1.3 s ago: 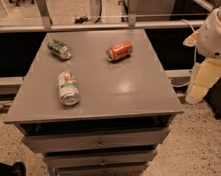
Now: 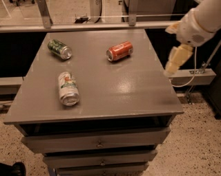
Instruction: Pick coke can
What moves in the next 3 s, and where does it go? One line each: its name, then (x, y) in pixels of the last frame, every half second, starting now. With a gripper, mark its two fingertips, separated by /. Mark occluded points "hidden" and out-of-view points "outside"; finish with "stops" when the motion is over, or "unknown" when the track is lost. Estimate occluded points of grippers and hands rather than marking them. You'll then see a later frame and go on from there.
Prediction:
robot gripper: (167, 74)/(167, 30) (150, 65)/(151, 27) (133, 57)/(135, 25) (124, 58)/(127, 27) (121, 64)/(123, 34) (120, 62)/(121, 40) (120, 57)/(119, 44)

